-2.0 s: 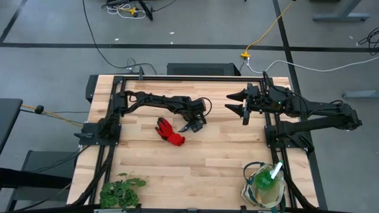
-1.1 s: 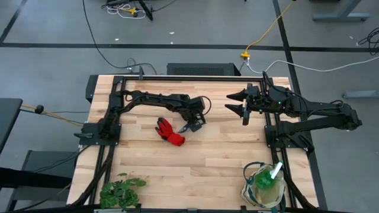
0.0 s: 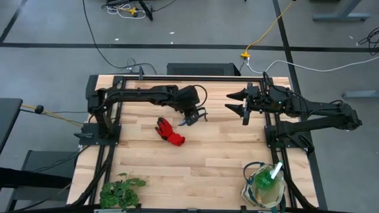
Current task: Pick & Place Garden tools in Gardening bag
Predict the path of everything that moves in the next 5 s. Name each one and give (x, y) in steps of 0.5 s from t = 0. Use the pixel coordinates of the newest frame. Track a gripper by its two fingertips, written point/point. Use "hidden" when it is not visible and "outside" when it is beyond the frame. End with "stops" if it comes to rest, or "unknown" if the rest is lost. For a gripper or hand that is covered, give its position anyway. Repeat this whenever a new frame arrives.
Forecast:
green pruning shears: (192, 118) (193, 115) (194, 111) (195, 106) (195, 102) (184, 96) (186, 103) (190, 102) (191, 97) (192, 93) (197, 93)
robot's left gripper: (194, 111)/(195, 112) (194, 108)/(194, 110) (191, 101)/(191, 103) (195, 98)/(195, 100) (193, 94)/(194, 97) (182, 87)/(183, 90) (184, 95)/(184, 98) (189, 98)/(190, 100) (189, 93)/(190, 95) (187, 86)/(188, 88) (193, 86)/(194, 88)
robot's right gripper: (225, 105)/(227, 96) (225, 104)/(227, 96) (225, 105)/(227, 96) (225, 105)/(227, 96) (225, 106)/(226, 97) (225, 105)/(226, 96) (225, 105)/(226, 96) (225, 105)/(226, 96) (225, 105)/(226, 96) (225, 105)/(225, 96) (213, 102)/(214, 92)

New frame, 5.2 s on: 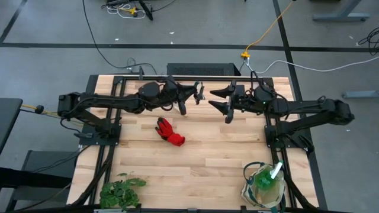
robot's left gripper: (196, 87)/(197, 89) (197, 88)/(198, 90) (197, 88)/(198, 90) (197, 88)/(198, 90) (197, 88)/(198, 90) (197, 88)/(198, 90) (197, 88)/(198, 91) (197, 89)/(199, 93) (196, 89)/(198, 94) (192, 90)/(195, 97) (179, 86)/(182, 93)
robot's right gripper: (208, 100)/(210, 92) (202, 97)/(206, 89) (199, 97)/(202, 89) (199, 95)/(202, 88) (199, 93)/(201, 89) (200, 93)/(201, 90) (199, 94)/(200, 91) (199, 94)/(200, 91) (199, 94)/(200, 91) (199, 94)/(200, 91) (206, 92)/(207, 89)

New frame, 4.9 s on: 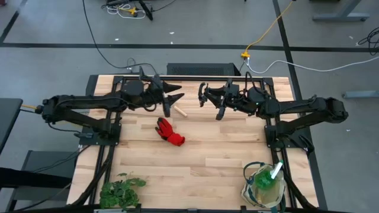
green pruning shears: (203, 95) (209, 98) (216, 101) (221, 108) (225, 123) (238, 131) (248, 138) (261, 150) (279, 166) (282, 173) (280, 181)
robot's left gripper: (182, 87)/(184, 94) (171, 84)/(173, 91) (171, 88)/(173, 95) (172, 96)/(173, 98) (173, 102)/(173, 102) stops
robot's right gripper: (204, 93)/(205, 90) (216, 91)/(217, 88) (221, 96)/(222, 93) (221, 107)/(221, 105) (228, 125)/(227, 123) (245, 134)/(243, 132) (254, 137)/(252, 135) (268, 156)/(266, 154) (293, 169)/(290, 167) (295, 176)/(292, 175) (287, 187)/(285, 186)

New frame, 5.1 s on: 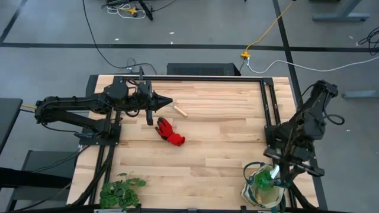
green pruning shears: (280, 182) (276, 185) (273, 187) (271, 189) (271, 190) (272, 191) (268, 191) (260, 192) (257, 191) stops
robot's right gripper: (286, 187)/(283, 186) (280, 191)/(277, 189) (277, 194)/(275, 193) (272, 191)/(270, 190) (279, 194)/(277, 193) (280, 194)/(278, 194) (279, 195)/(276, 194) (280, 196)/(271, 192) (276, 194)/(265, 189) (266, 188)/(256, 182) (255, 181)/(251, 177)

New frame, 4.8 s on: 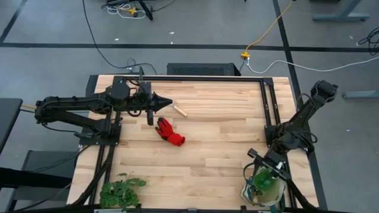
robot's left gripper: (173, 101)/(173, 101) (173, 102)/(173, 102) (173, 102)/(173, 102) (173, 102)/(173, 102) (173, 102)/(173, 102) (173, 103)/(173, 103) (172, 107)/(172, 107) (171, 111)/(171, 111) (169, 105)/(169, 105) (168, 100)/(168, 100) (165, 94)/(165, 94)
robot's right gripper: (260, 184)/(252, 178) (248, 174)/(247, 174) (236, 158)/(236, 158) (228, 143)/(228, 143) (224, 128)/(224, 128) (222, 123)/(222, 123) (223, 118)/(223, 118) (223, 112)/(223, 112) (226, 101)/(226, 101) (228, 96)/(228, 96) (228, 95)/(228, 95)

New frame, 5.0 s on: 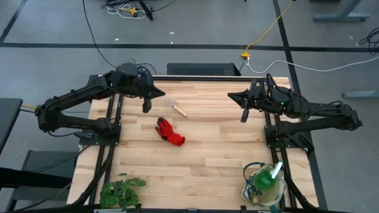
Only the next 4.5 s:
robot's left gripper: (165, 94)/(165, 94) (170, 94)/(170, 94) (174, 98)/(174, 98) (177, 103)/(177, 104) (178, 100)/(176, 106) (178, 96)/(176, 105) (174, 96)/(173, 104) (176, 95)/(174, 103) (177, 100)/(174, 107) (177, 104)/(174, 111)

